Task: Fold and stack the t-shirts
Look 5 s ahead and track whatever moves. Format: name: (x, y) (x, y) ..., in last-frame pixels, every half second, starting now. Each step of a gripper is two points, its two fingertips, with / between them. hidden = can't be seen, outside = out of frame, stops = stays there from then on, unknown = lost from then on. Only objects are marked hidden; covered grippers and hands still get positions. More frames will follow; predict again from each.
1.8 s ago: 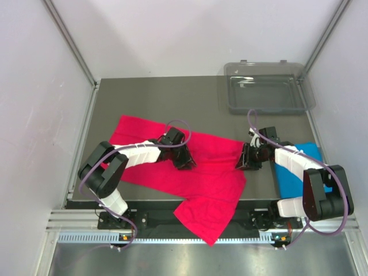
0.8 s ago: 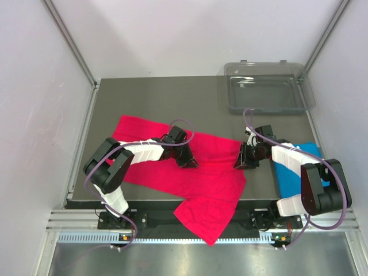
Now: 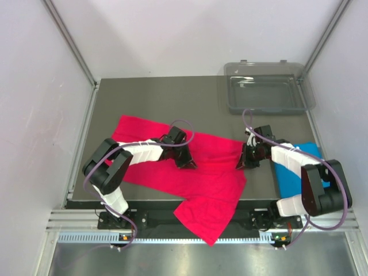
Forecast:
robot's left gripper: (196, 167)/(196, 167) (194, 166)/(194, 166) (192, 167)/(192, 167) (187, 169)/(190, 168) (147, 137)/(152, 134) (135, 123)/(138, 120) (133, 123)/(136, 120) (123, 116)/(127, 114) (123, 119)/(127, 116) (123, 122)/(127, 119) (122, 118)/(123, 118)
robot's right gripper: (237, 168)/(237, 168) (232, 181)/(232, 181) (228, 182)/(228, 182) (227, 182)/(232, 183) (239, 150)/(249, 155) (241, 148)/(248, 151) (244, 146)/(248, 148) (243, 140)/(251, 143) (243, 141)/(254, 144) (243, 142)/(254, 145) (242, 144)/(252, 147)

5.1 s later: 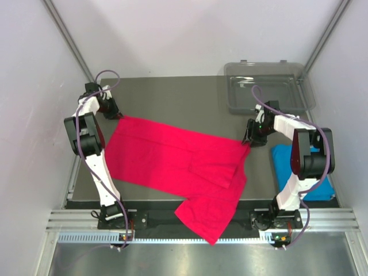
red t-shirt: (181, 170) (182, 168) (187, 156) stops
robot's left gripper: (123, 118)/(123, 118) (123, 116)/(123, 116) (124, 109)/(124, 109) (114, 117)/(116, 116) (111, 151)/(114, 148) (105, 167)/(107, 163) (105, 169)/(108, 164) (106, 168)/(107, 167) (105, 169)/(107, 165) (101, 174)/(104, 168) (103, 174)/(106, 168)
robot's right gripper: (243, 144)/(250, 146) (247, 143)/(247, 143) (249, 126)/(249, 126) (254, 126)/(261, 128) (228, 155)/(236, 153) (224, 174)/(239, 172) (227, 177)/(245, 181) (226, 175)/(243, 178) (222, 174)/(238, 176) (223, 171)/(238, 173) (223, 171)/(238, 173)

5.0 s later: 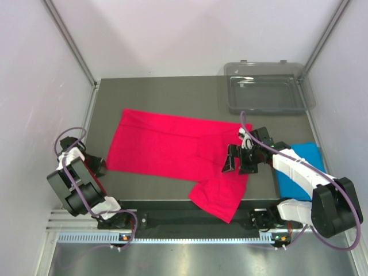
red t-shirt: (187, 156) (187, 156) (187, 156) (187, 156) (188, 156) (188, 156) (187, 151) (186, 144) (186, 139) stops
robot's left gripper: (103, 174)/(106, 168) (105, 172)/(108, 167) (107, 167)/(107, 167) (109, 167)/(109, 167) (109, 168)/(109, 168) (107, 169)/(107, 169) (106, 161)/(106, 161) (108, 150)/(108, 150) (111, 135)/(111, 135) (114, 130)/(114, 130) (117, 126)/(117, 126)
robot's right gripper: (223, 171)/(238, 173) (224, 172)/(239, 174) (230, 188)/(244, 191) (231, 197)/(240, 201) (231, 202)/(236, 204) (234, 202)/(234, 202) (241, 179)/(241, 179) (247, 164)/(247, 164) (248, 149)/(248, 149) (247, 143)/(247, 143) (246, 142)/(246, 142)

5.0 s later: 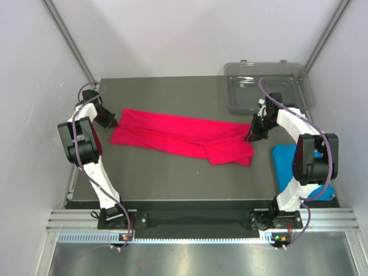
red t-shirt: (186, 136) (186, 136) (186, 137) (184, 141) (181, 150) (181, 151) (183, 145) (183, 140) (183, 137) stops
robot's left gripper: (117, 126)/(117, 126) (118, 126)/(118, 126) (116, 130)/(116, 130) (106, 152)/(106, 152) (100, 167)/(100, 167) (105, 168)/(105, 168) (102, 149)/(102, 149) (113, 136)/(113, 136) (112, 133)/(112, 133) (114, 133)/(114, 133) (116, 131)/(116, 131)
robot's right gripper: (245, 141)/(245, 141) (245, 139)/(245, 139) (244, 147)/(244, 147) (242, 177)/(242, 177) (245, 187)/(245, 187) (245, 186)/(245, 186) (242, 164)/(242, 164) (243, 144)/(243, 144) (246, 138)/(246, 138) stops

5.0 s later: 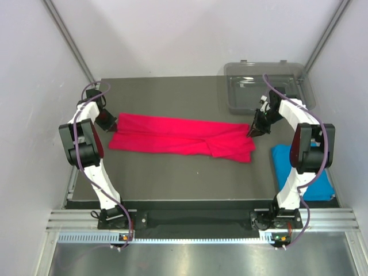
robot's left gripper: (116, 131)/(116, 131) (113, 128)/(115, 126) (112, 133)/(116, 129) (123, 138)/(124, 137) (115, 145)/(115, 145) (123, 132)/(124, 131) (200, 139)/(203, 136) (207, 154)/(210, 152) (205, 157)/(209, 154) (208, 156)/(211, 153) (214, 153)/(214, 152)
robot's right gripper: (248, 137)/(248, 137) (246, 134)/(248, 135) (250, 148)/(256, 151) (246, 153)/(247, 153) (245, 158)/(245, 158) (247, 157)/(251, 159) (246, 148)/(254, 152) (248, 151)/(256, 155) (247, 153)/(255, 157) (247, 150)/(255, 155) (247, 149)/(252, 152)

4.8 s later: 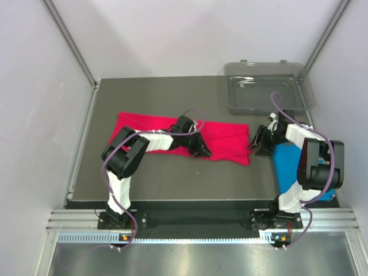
robot's left gripper: (211, 156)/(212, 155) (215, 148)/(215, 148) (212, 137)/(212, 137) (211, 126)/(211, 126) (208, 124)/(208, 124) (205, 135)/(205, 135) (205, 135)/(205, 135) (202, 140)/(202, 140) (194, 139)/(195, 138) (158, 135)/(158, 134) (137, 137)/(138, 137)
robot's right gripper: (248, 149)/(255, 154) (247, 149)/(249, 150) (246, 137)/(246, 137) (244, 132)/(244, 132) (243, 130)/(243, 130) (242, 136)/(242, 136) (243, 141)/(243, 141) (242, 146)/(243, 147) (235, 144)/(237, 145) (225, 155)/(225, 155) (226, 153)/(227, 153)

